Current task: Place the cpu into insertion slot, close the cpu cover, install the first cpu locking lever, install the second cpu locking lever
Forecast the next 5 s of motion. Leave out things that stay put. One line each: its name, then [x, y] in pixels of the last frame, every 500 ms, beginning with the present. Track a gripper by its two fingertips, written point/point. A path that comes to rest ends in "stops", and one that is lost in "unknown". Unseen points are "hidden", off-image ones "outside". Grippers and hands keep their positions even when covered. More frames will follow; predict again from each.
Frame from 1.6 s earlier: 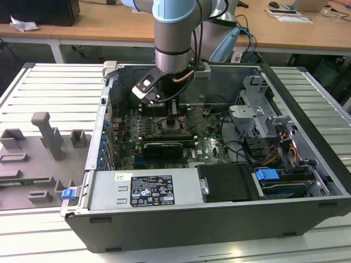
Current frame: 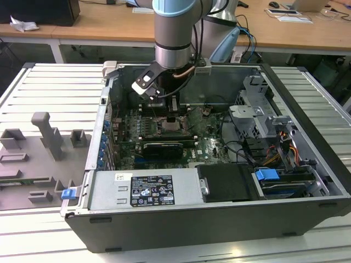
gripper: [171, 122]/[171, 122] [172, 119]/[172, 119] [173, 118]/[173, 118] [177, 115]/[177, 114] [178, 111]/[178, 111] [190, 111]/[190, 111] [196, 111]/[196, 111] [200, 111]/[200, 111] [204, 112]/[204, 111] [207, 112]/[207, 112] [209, 113]/[209, 113]

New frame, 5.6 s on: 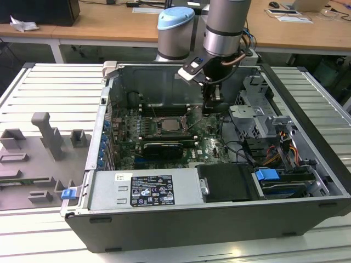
metal cpu cover: [191, 118] [189, 118] [186, 117] [184, 116] [180, 119] [176, 121] [172, 123] stops
gripper: [206, 114]/[206, 114] [203, 114]/[203, 114] [197, 115]/[197, 114] [192, 115]/[192, 115] [186, 116]/[186, 116] [180, 117]/[180, 117] [177, 117]/[177, 117] [175, 117]/[175, 117] [173, 118]/[173, 117] stops

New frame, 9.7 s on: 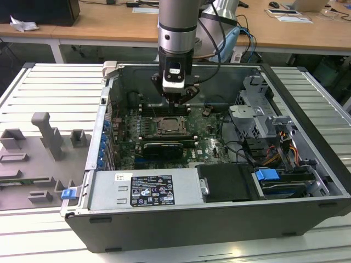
gripper: [173, 113]/[173, 113] [173, 113]/[173, 113] [173, 113]/[173, 113] [173, 113]/[173, 113] [173, 113]/[173, 113] [173, 113]/[173, 113] [173, 113]/[173, 113] [166, 113]/[166, 113] [159, 113]/[159, 113] [154, 113]/[154, 113] [150, 113]/[149, 113]

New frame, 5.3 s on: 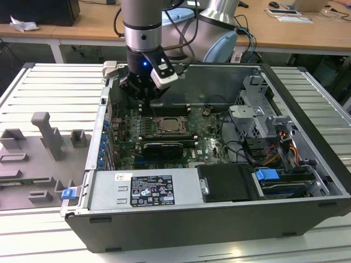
metal cpu locking lever: [153, 110] [153, 110] [154, 110] [157, 110] [160, 110] [162, 111] [165, 111] [165, 111] stops
gripper: [148, 111]/[148, 111] [146, 108]/[146, 108] [145, 106]/[145, 106] [147, 105]/[147, 105] [156, 104]/[156, 104] [165, 105]/[165, 105] [167, 102]/[166, 102] [167, 104]/[166, 104] [167, 106]/[167, 106] [168, 107]/[168, 107] [171, 109]/[171, 109]

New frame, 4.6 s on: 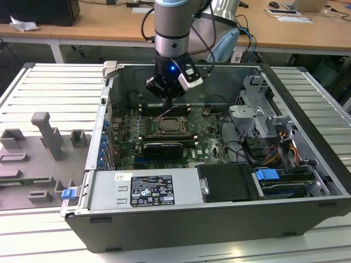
gripper: [168, 107]/[168, 107] [171, 109]/[171, 109] [173, 109]/[172, 109] [173, 111]/[173, 111] [175, 112]/[175, 112] [176, 113]/[176, 113] [176, 114]/[176, 114] [176, 114]/[176, 114] stops

